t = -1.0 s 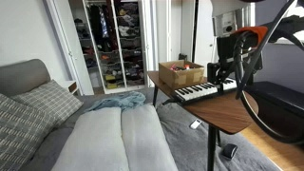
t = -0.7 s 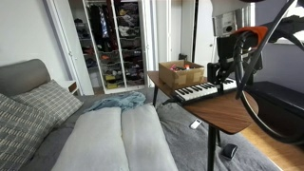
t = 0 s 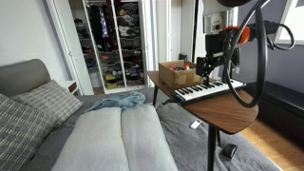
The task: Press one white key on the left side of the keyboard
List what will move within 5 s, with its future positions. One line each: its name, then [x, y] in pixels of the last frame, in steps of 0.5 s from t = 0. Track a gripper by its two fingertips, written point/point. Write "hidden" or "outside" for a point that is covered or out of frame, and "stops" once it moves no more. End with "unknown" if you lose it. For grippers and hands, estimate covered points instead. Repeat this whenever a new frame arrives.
gripper: [228, 78]/[207, 85] [212, 84]/[201, 88] [200, 91]/[199, 91] [197, 92]/[197, 92] [197, 93]/[197, 93] [197, 95]/[197, 95] [196, 95]/[196, 95] [195, 95]/[195, 95] [195, 90]/[195, 90] [198, 78]/[193, 80] [207, 69]/[193, 74]

